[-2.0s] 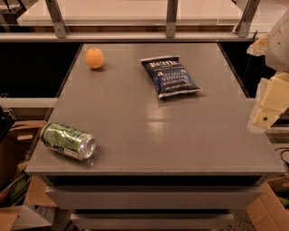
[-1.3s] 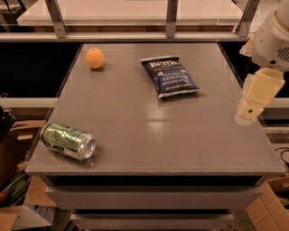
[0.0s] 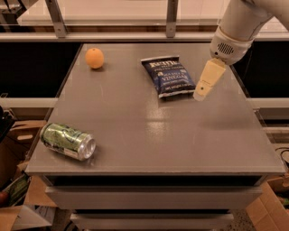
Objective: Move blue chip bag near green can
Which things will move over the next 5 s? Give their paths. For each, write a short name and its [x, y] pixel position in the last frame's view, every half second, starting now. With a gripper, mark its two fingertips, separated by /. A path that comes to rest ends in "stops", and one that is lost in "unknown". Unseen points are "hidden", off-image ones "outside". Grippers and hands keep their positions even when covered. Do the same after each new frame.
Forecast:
blue chip bag: [169, 76] [169, 76] [169, 76] [169, 76] [169, 76] [170, 76] [170, 76] [170, 76] [169, 75] [169, 74] [165, 67]
robot gripper: [198, 98]/[217, 57] [186, 90]/[213, 54] [172, 79]/[211, 53] [157, 76]/[202, 57] [147, 77]/[194, 62] [142, 86]/[189, 74] [143, 95]/[187, 81] [150, 97]/[186, 82] [156, 92]/[184, 82] [160, 89]/[183, 82] [161, 80]/[180, 72]

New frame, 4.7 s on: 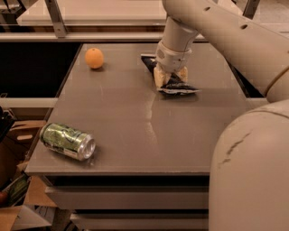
blue chip bag: [169, 74] [162, 64] [161, 52] [152, 45] [141, 43] [135, 48] [118, 60] [101, 76] [96, 87] [94, 93] [93, 96]
robot gripper: [160, 89]/[183, 82] [162, 76]/[179, 67] [166, 64]/[177, 55] [160, 61]/[170, 52] [153, 62]/[163, 52] [148, 66]/[157, 56] [136, 77]/[144, 66] [123, 90]/[129, 78] [118, 100]/[124, 88] [116, 106]/[121, 93] [115, 109]/[120, 96]

